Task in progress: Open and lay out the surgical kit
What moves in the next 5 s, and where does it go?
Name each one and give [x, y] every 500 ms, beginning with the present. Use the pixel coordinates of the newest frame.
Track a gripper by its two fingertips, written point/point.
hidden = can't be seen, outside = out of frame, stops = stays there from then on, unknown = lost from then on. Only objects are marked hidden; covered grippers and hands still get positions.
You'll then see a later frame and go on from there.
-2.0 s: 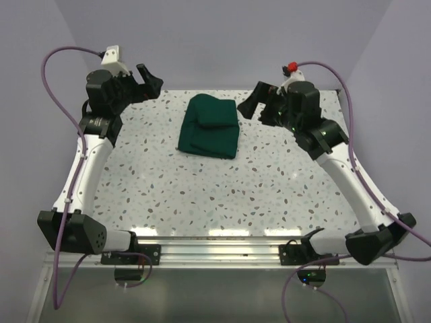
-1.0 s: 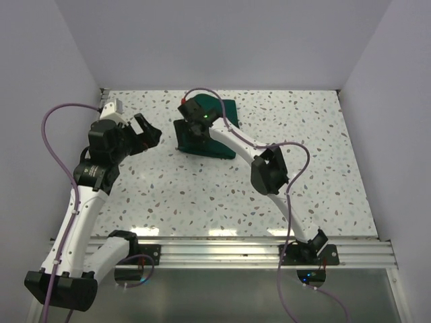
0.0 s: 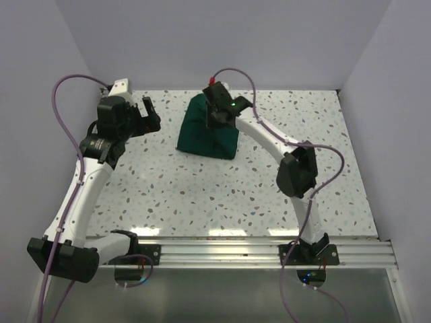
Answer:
dark green surgical cloth: [209, 128] [228, 128] [234, 129] [234, 129] [229, 129] [215, 129] stops
robot's left gripper: [135, 123]/[159, 119] [178, 128]/[201, 132] [203, 136]/[222, 144] [207, 143]/[209, 144] [170, 123]/[171, 123] [140, 153]/[163, 148] [131, 175]/[154, 167] [131, 178]/[154, 170] [129, 177]/[153, 170] [128, 168]/[152, 159] [134, 144]/[158, 135]
robot's right gripper: [212, 126]/[212, 126] [257, 134]/[277, 138] [283, 132]/[306, 139] [282, 132]/[306, 139] [273, 118]/[295, 125] [270, 102]/[286, 109] [274, 107]/[281, 111] [279, 108]/[279, 108] [280, 107]/[280, 107] [276, 101]/[276, 101] [255, 143]/[255, 143]

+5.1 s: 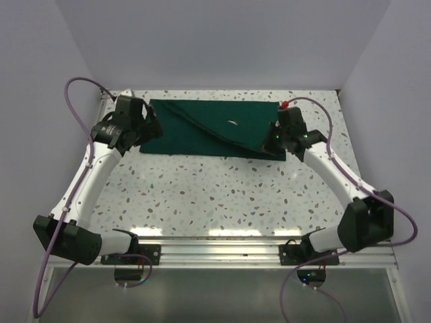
dark green surgical cloth: [215, 129] [215, 149] [210, 169] [210, 169] [212, 168] stops
robot's left gripper: [135, 142]/[158, 132] [129, 132]/[151, 118] [142, 166]/[164, 153] [153, 194]/[173, 183] [163, 209]/[166, 208] [169, 212]/[169, 212] [163, 177]/[186, 169] [192, 122]/[203, 121] [193, 128]/[196, 128] [189, 137]/[192, 137] [191, 137]/[191, 137]
robot's right gripper: [260, 149]/[260, 149] [286, 200]/[286, 200] [281, 205]/[307, 211] [266, 170]/[289, 177] [261, 135]/[280, 143] [258, 127]/[275, 135] [258, 128]/[275, 136] [256, 133]/[276, 141] [268, 155]/[290, 163] [269, 162]/[292, 169] [271, 162]/[293, 170]

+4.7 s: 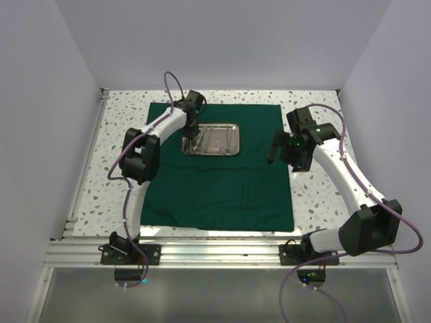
steel tweezers: [189, 139] [189, 139] [189, 139] [189, 139] [189, 139] [197, 143] [212, 150] [236, 178] [250, 194] stops
robot's left gripper: [189, 137]/[192, 137] [191, 132]/[191, 132] [187, 124]/[196, 123] [187, 130]/[194, 130] [191, 125]/[191, 125] [192, 124]/[192, 124] [200, 112]/[200, 112] [245, 173]/[245, 173] [248, 165]/[262, 164] [203, 116]/[211, 116] [200, 126]/[208, 128]
robot's right gripper: [270, 163]/[292, 170] [270, 162]/[293, 170] [269, 162]/[291, 169] [270, 163]/[293, 169] [270, 164]/[292, 171] [269, 164]/[291, 171] [269, 163]/[292, 169] [281, 159]/[306, 167] [286, 168]/[311, 175] [288, 170]/[313, 178] [288, 172]/[314, 180]

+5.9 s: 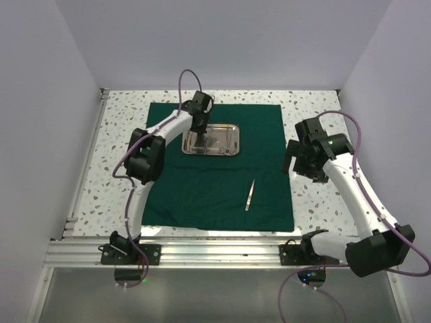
steel tweezers: [199, 139] [190, 136] [203, 147] [230, 176] [246, 197] stops
steel ring-handled scissors: [227, 142] [227, 141] [227, 141] [227, 141] [227, 141] [227, 141] [227, 141] [226, 140] [225, 139] [220, 154] [215, 183]
robot's left gripper: [199, 132]/[201, 133] [191, 131]/[192, 131] [196, 120]/[197, 120] [243, 185]/[243, 185] [250, 173]/[260, 173] [224, 129]/[231, 130] [223, 134]/[229, 136] [226, 136]/[229, 137] [227, 134]/[227, 134] [224, 125]/[224, 125] [217, 176]/[218, 176]
robot's right gripper: [287, 172]/[313, 180] [286, 170]/[311, 177] [281, 166]/[306, 173] [288, 165]/[314, 174] [292, 170]/[319, 179] [292, 171]/[318, 179] [292, 171]/[319, 180] [292, 170]/[318, 178] [291, 169]/[318, 177] [289, 170]/[315, 178] [287, 171]/[313, 179]

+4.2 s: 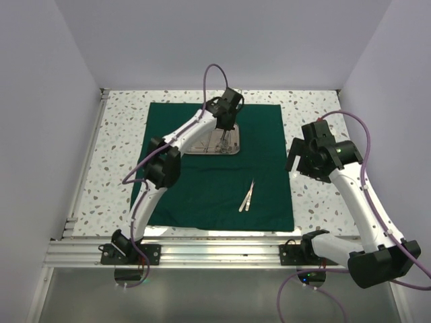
steel ring-handled scissors: [224, 137] [218, 165] [215, 192] [214, 194] stops
steel ring-handled clamp: [228, 140] [228, 140] [228, 140] [227, 140] [226, 140] [225, 139] [219, 147] [213, 175] [209, 197] stops
robot's left gripper: [227, 127]/[227, 127] [213, 148]/[213, 148] [207, 179]/[225, 181] [220, 133]/[234, 135] [219, 135]/[230, 138] [226, 134]/[226, 134] [225, 125]/[225, 125] [211, 157]/[211, 157] [206, 170]/[223, 172] [208, 126]/[218, 127] [209, 129]/[217, 130]

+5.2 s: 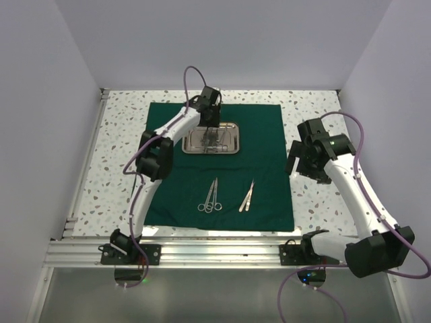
robot's left gripper: [209, 126]/[216, 126] [207, 129]/[212, 129] [211, 127]/[214, 127] [213, 128]/[213, 128] [217, 124]/[217, 124] [206, 119]/[212, 120] [210, 145]/[217, 146] [206, 150]/[213, 152] [210, 148]/[215, 150] [210, 147]/[215, 148] [211, 146]/[212, 146]

